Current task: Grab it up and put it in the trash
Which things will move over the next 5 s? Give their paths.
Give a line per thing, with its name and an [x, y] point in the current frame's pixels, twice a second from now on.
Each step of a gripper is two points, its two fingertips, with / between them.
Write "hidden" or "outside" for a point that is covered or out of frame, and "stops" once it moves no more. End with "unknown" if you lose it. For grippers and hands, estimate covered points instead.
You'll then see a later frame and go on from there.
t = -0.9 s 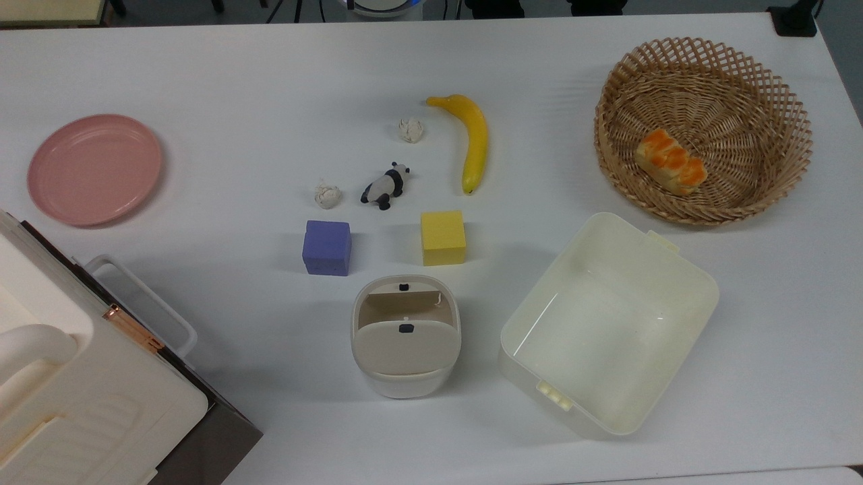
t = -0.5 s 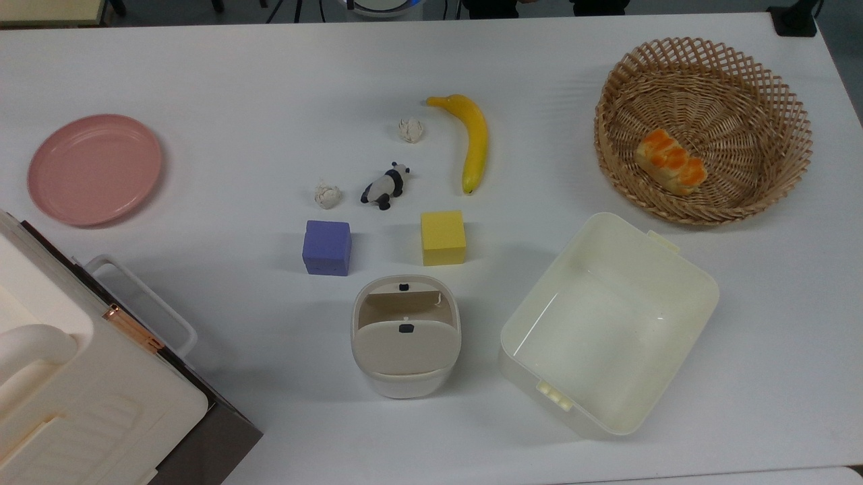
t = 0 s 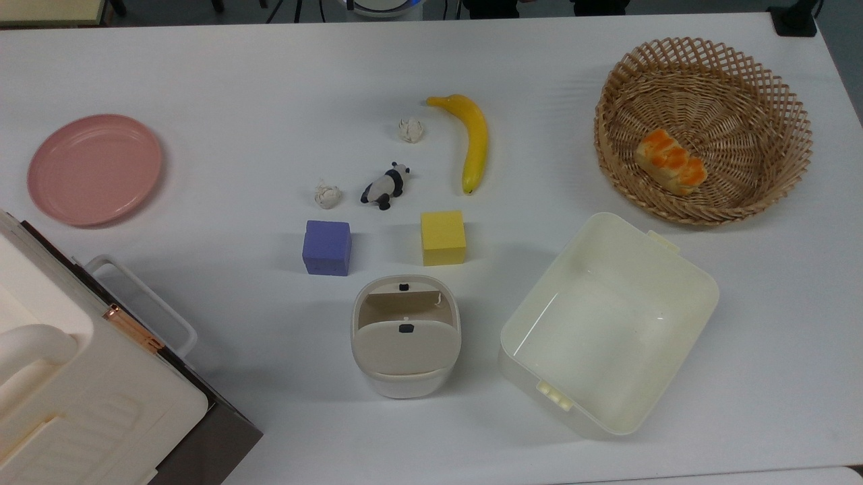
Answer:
black two-finger gripper: [263, 5]/[349, 9] [264, 6]/[350, 10] [265, 8]/[351, 11] [267, 9]/[353, 12] [274, 31]/[356, 32] [279, 71]/[357, 72] [282, 122]/[354, 124] [290, 173]/[352, 174] [311, 199]/[349, 200] [328, 204]/[343, 204] [331, 211]/[346, 211]

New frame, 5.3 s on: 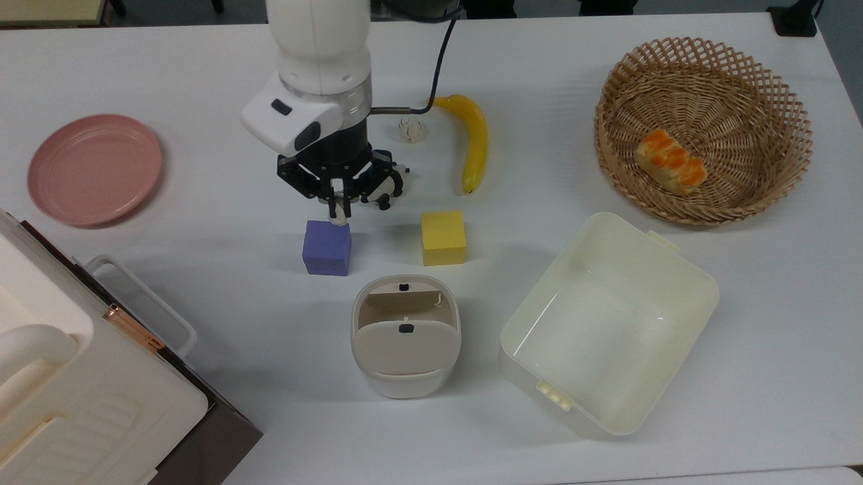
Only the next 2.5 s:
crumpled white paper ball: [338, 212] [388, 266] [395, 310] hidden hidden hidden
black two-finger gripper: [333, 217]/[348, 217] [377, 267]/[401, 265] [368, 296]/[421, 293] [359, 277]/[426, 272] [343, 176]/[419, 172] [316, 68]/[399, 66]

